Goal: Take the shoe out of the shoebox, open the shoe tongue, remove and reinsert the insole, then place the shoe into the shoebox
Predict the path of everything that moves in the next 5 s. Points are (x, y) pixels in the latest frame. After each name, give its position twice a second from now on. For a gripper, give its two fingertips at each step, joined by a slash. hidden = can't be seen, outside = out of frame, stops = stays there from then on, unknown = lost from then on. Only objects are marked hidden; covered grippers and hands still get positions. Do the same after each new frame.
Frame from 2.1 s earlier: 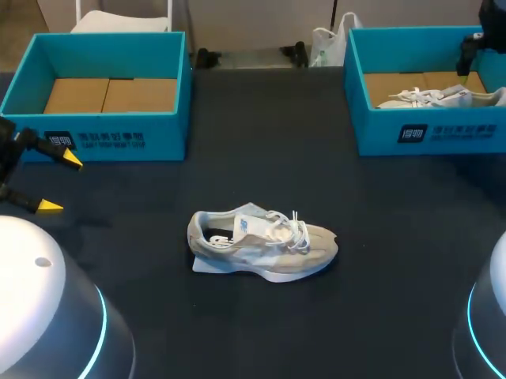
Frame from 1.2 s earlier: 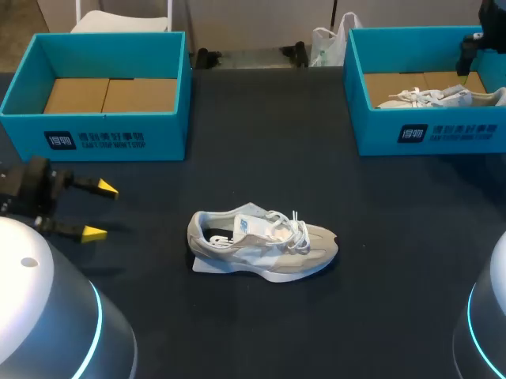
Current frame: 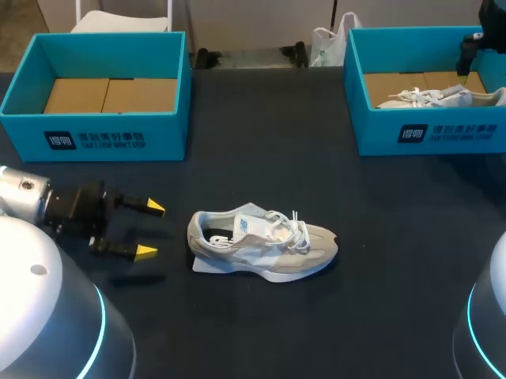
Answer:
robot's left gripper: (163, 215)/(156, 251) (171, 222)/(163, 258) (191, 222)/(184, 258) (206, 224)/(201, 259) (218, 229)/(215, 264) (223, 231)/(221, 263) stops
robot's right gripper: (464, 84)/(504, 81) (464, 84)/(504, 81) (464, 84)/(504, 81) (464, 84)/(504, 81) (464, 84)/(504, 81) (464, 84)/(504, 81) (464, 84)/(504, 81) (460, 82)/(502, 81) (413, 86)/(456, 86) (374, 111)/(418, 113) (333, 136)/(379, 136)

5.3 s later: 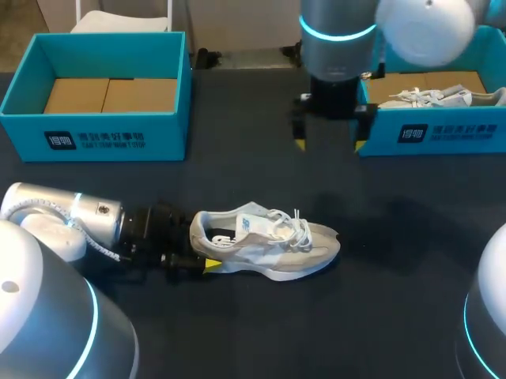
robot's right gripper: (305, 149)/(351, 150) (261, 170)/(307, 174) (243, 185)/(288, 188) (242, 186)/(288, 188) (241, 198)/(287, 196) (233, 218)/(278, 213) (228, 227)/(271, 218) (239, 230)/(278, 218) (254, 237)/(291, 224) (256, 230)/(296, 215) (269, 222)/(293, 214)

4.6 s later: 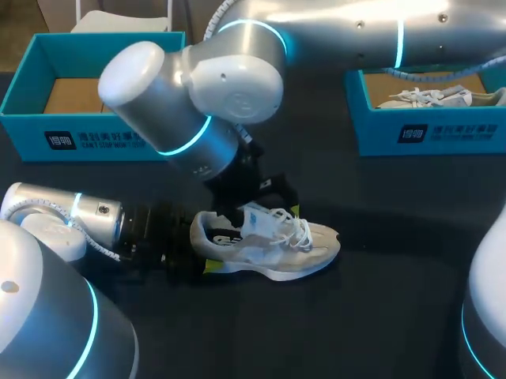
robot's right gripper: (256, 229)/(296, 214) (274, 220)/(295, 213) (302, 214)/(304, 213) (325, 223)/(326, 223) (329, 237)/(341, 238) (326, 231)/(355, 234) (311, 215)/(356, 217) (290, 193)/(338, 192) (260, 184)/(308, 167) (239, 187)/(273, 150) (233, 196)/(238, 180)

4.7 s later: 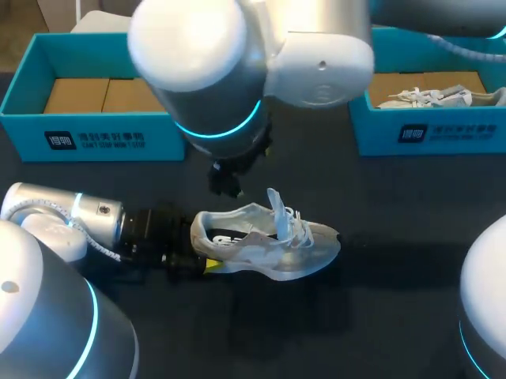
robot's right gripper: (239, 191)/(261, 156) (228, 200)/(228, 198) (231, 201)/(231, 201) (235, 210)/(235, 210) (239, 217)/(239, 217) (241, 230)/(241, 230) (244, 237)/(244, 237) (243, 237)/(244, 225) (238, 252)/(240, 241) (244, 255)/(244, 253) (254, 242)/(254, 242)

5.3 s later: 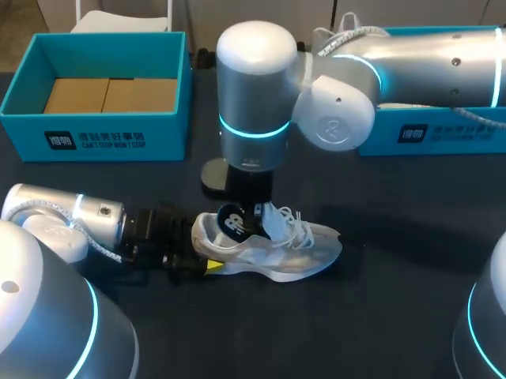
black insole with white logo: (265, 238) (251, 232) (240, 227) (236, 225) (236, 225) (236, 225) (236, 225) (236, 225) (236, 225) (234, 224) (229, 218)
robot's right gripper: (251, 230)/(251, 230) (232, 214)/(232, 213) (220, 210)/(220, 207) (223, 222)/(222, 196) (227, 220)/(225, 192) (229, 220)/(231, 196) (227, 209)/(233, 197) (223, 215)/(223, 208) (220, 217)/(216, 215) (223, 217)/(219, 216) (220, 221)/(217, 220)

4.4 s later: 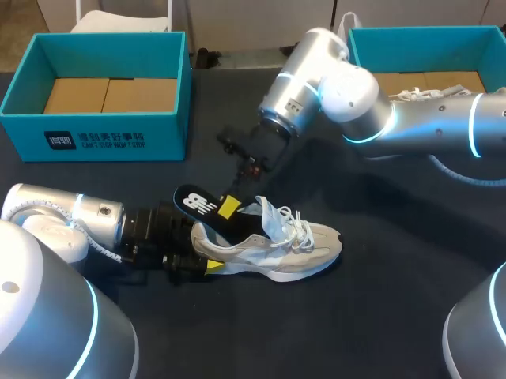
black insole with white logo: (236, 225) (230, 220) (225, 214) (219, 208) (211, 172) (208, 152) (207, 142) (213, 125) (228, 105) (238, 98) (248, 90)
robot's right gripper: (223, 218)/(219, 217) (221, 220)/(217, 220) (216, 220)/(216, 220) (200, 197)/(199, 197) (189, 157)/(189, 156) (185, 128)/(185, 127) (186, 129)/(186, 128) (192, 107)/(192, 107) (211, 75)/(211, 75) (227, 56)/(227, 57) (235, 58)/(235, 58)

